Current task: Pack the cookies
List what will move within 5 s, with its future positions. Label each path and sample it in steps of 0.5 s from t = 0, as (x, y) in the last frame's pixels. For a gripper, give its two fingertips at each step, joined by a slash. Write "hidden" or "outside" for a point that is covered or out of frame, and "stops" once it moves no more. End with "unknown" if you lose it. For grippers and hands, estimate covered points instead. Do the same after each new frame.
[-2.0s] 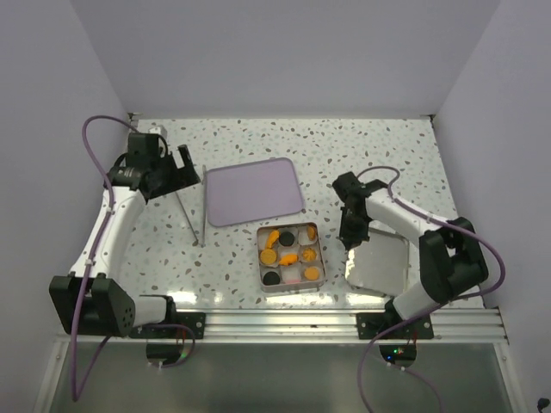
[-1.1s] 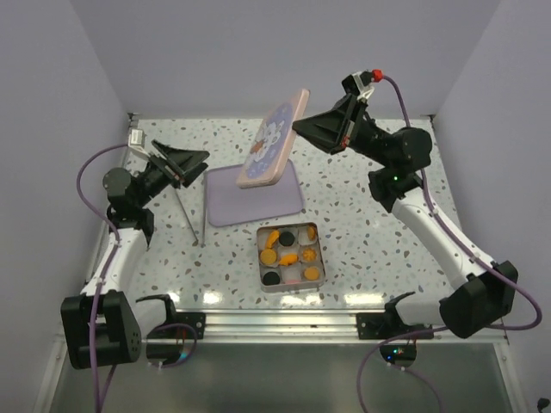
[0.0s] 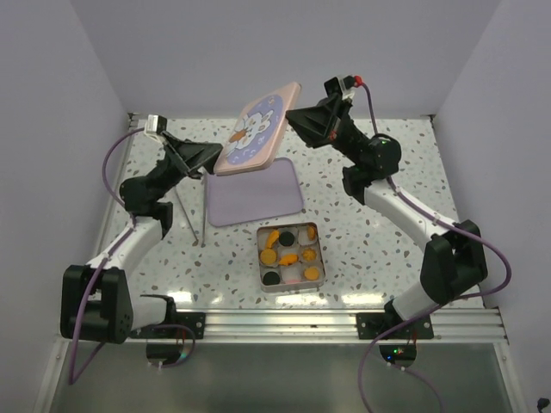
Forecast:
pink bunny tin lid: (257, 131) (251, 140) (243, 158) (247, 174) (255, 200) (272, 231) (282, 248) (289, 250) (294, 250) (305, 229) (315, 232)
square tin of cookies: (291, 256) (291, 256) (291, 256) (291, 256) (291, 256) (292, 256) (293, 256) (310, 257) (322, 257) stops
robot's left gripper: (232, 150)/(221, 145) (228, 145)/(224, 143) (207, 145)/(206, 145) (208, 159)/(207, 158) (230, 199)/(235, 192) (235, 236)/(243, 229) (245, 250)/(255, 244) (245, 259)/(258, 252) (253, 256)/(271, 249) (253, 247)/(272, 240) (253, 243)/(272, 237)
robot's right gripper: (285, 114)/(285, 114) (280, 128)/(279, 128) (280, 148)/(269, 159) (269, 166)/(270, 170) (279, 192)/(281, 195) (290, 221)/(293, 222) (297, 238)/(300, 239) (307, 237)/(310, 238) (308, 242)/(311, 243) (316, 210)/(318, 211) (335, 210)/(338, 211)

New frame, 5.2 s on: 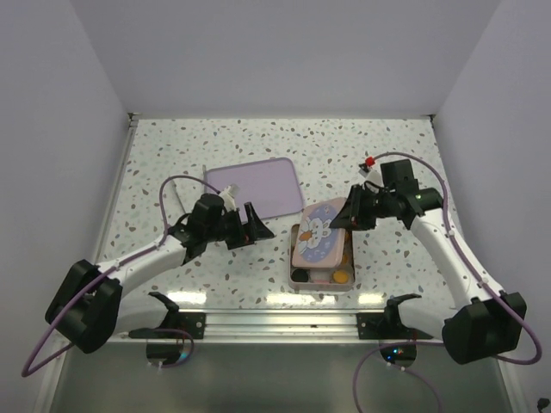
pink bunny tin lid: (319, 233) (295, 234) (288, 236) (290, 239) (292, 241) (292, 241) (292, 241) (295, 239) (293, 237) stops
square tin of cookies: (322, 257) (301, 252) (291, 249) stops
robot's left gripper: (254, 241)/(272, 235) (252, 240)/(271, 234) (241, 248)/(261, 241) (242, 251)/(262, 244) (242, 252)/(262, 244) (243, 247)/(263, 240) (247, 233)/(266, 226) (245, 236)/(265, 229) (246, 241)/(267, 234) (249, 243)/(267, 236) (245, 254)/(262, 249)
robot's right gripper: (332, 225)/(334, 226) (306, 229)/(308, 230) (297, 221)/(299, 223) (307, 240)/(313, 243) (318, 251)/(331, 256) (321, 235)/(335, 240) (321, 232)/(334, 236) (319, 227)/(328, 230) (318, 229)/(325, 232) (317, 242)/(325, 245) (316, 253)/(324, 255)

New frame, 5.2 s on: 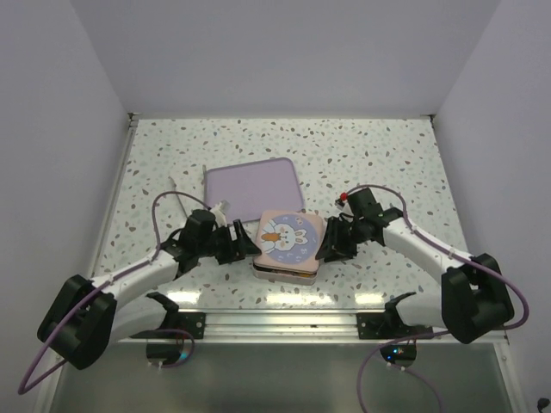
robot's left gripper: (244, 256)/(260, 251) (242, 265)/(257, 260) (239, 269)/(254, 264) (240, 270)/(252, 265) (242, 272)/(252, 266) (241, 274)/(252, 267) (226, 273)/(246, 263) (192, 219)/(222, 208) (154, 228)/(185, 218) (146, 221)/(176, 210) (150, 206)/(180, 201)
robot's right gripper: (317, 257)/(325, 260) (317, 266)/(325, 268) (321, 266)/(328, 269) (314, 231)/(317, 233) (290, 237)/(292, 237) (283, 254)/(283, 254) (283, 215)/(294, 216) (309, 223)/(324, 220) (323, 227)/(341, 223) (330, 223)/(356, 221) (328, 220)/(357, 218)

